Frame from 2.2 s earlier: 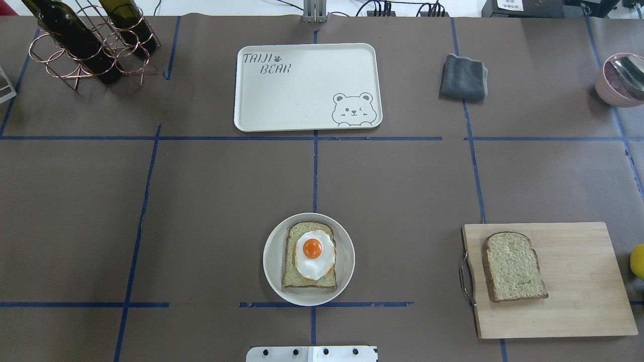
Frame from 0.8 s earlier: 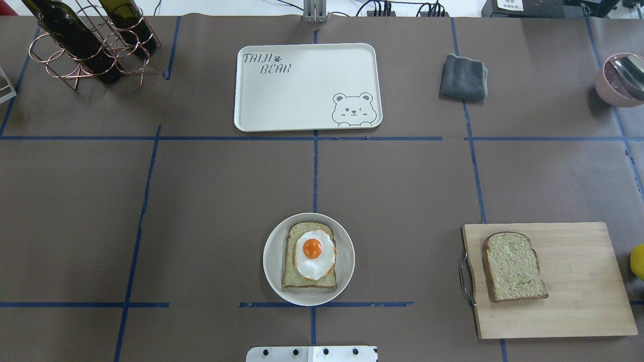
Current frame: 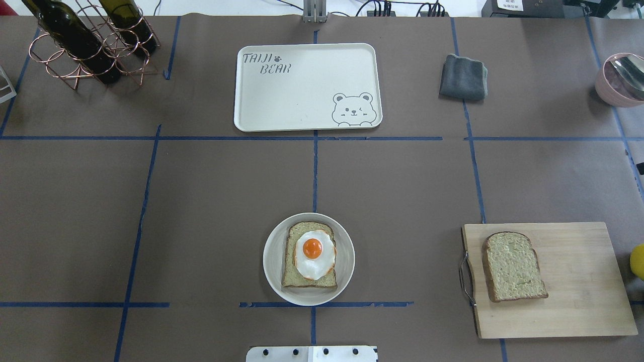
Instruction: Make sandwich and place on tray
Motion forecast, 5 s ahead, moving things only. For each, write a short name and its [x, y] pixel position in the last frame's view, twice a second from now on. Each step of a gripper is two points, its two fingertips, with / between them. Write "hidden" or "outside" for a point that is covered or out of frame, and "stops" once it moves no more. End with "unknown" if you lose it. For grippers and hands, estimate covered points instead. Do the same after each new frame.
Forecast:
plain bread slice: [514, 267] [514, 267] [514, 267] [514, 267] [514, 267] [514, 267] [513, 268] [512, 269] [509, 270] [501, 269] [474, 258]
robot's right gripper: [609, 179]/[639, 171] [557, 213]/[587, 209] [534, 239]/[558, 236] [531, 250]/[550, 247] [526, 256]/[544, 253] [522, 259]/[538, 256] [523, 261]/[536, 258] [526, 260]/[532, 259] [528, 259]/[530, 259] [522, 258]/[523, 258] [485, 243]/[486, 243]

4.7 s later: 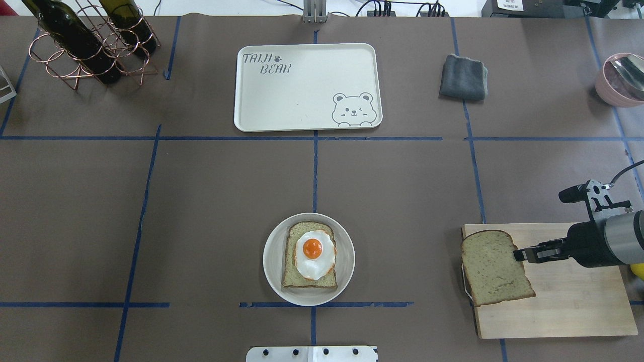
plain bread slice: [496, 268] [452, 252] [371, 233] [338, 247] [310, 259] stops
robot's right gripper: [515, 256]/[516, 256] [462, 233]/[464, 233] [388, 224]/[389, 224] [338, 246]/[340, 246] [330, 251]/[332, 251] [329, 249]/[331, 249] [331, 246]/[336, 246] [334, 228]/[367, 230] [394, 186]/[430, 181] [511, 154]/[543, 140] [641, 170]/outside

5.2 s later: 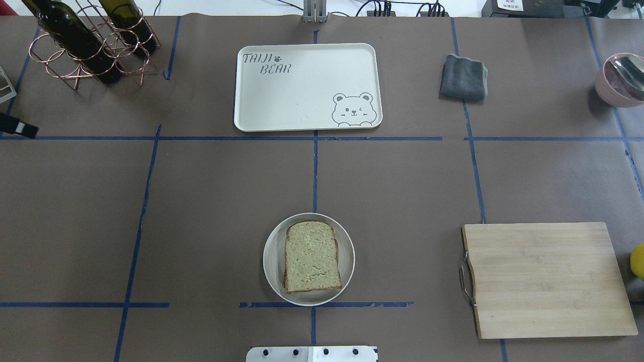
plain bread slice: [312, 257] [312, 257] [312, 257] [312, 257] [312, 257] [316, 257] [319, 252] [321, 245] [323, 230] [316, 178] [313, 133]
round white plate: [309, 259] [309, 259] [309, 259] [309, 259] [309, 259] [312, 259] [314, 256] [316, 254] [320, 240] [312, 188] [308, 143]
bread slice with egg topping: [310, 256] [310, 256] [310, 256] [310, 256] [310, 256] [314, 256] [317, 253] [319, 249] [322, 234] [314, 183] [309, 139]
robot's left gripper: [3, 121]/[33, 133] [107, 161]/[140, 164] [205, 215]/[240, 211] [249, 247]/[280, 240] [262, 256]/[282, 252] [270, 255]/[274, 254] [271, 255]/[275, 255] [273, 255]/[275, 255] [275, 242]/[277, 242] [267, 194]/[269, 194] [263, 136]/[264, 136]

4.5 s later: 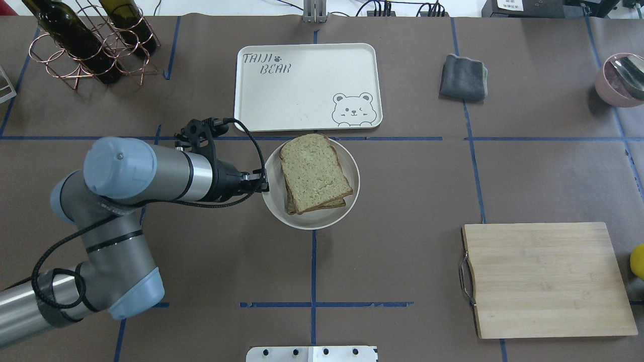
plain bread slice: [315, 173] [313, 129] [313, 94] [314, 81] stops
round white plate: [311, 183] [307, 139] [306, 103] [307, 88] stops
bread slice with egg topping: [313, 178] [309, 135] [307, 101] [309, 87] stops
robot's left gripper: [267, 189]/[268, 189] [263, 131]/[264, 131] [267, 98]/[269, 97] [269, 87]/[270, 87] [267, 86]/[268, 86] [261, 84]/[276, 81] [257, 74]/[288, 68] [234, 76]/[267, 75] [168, 94]/[201, 100] [39, 85]/[75, 103] outside

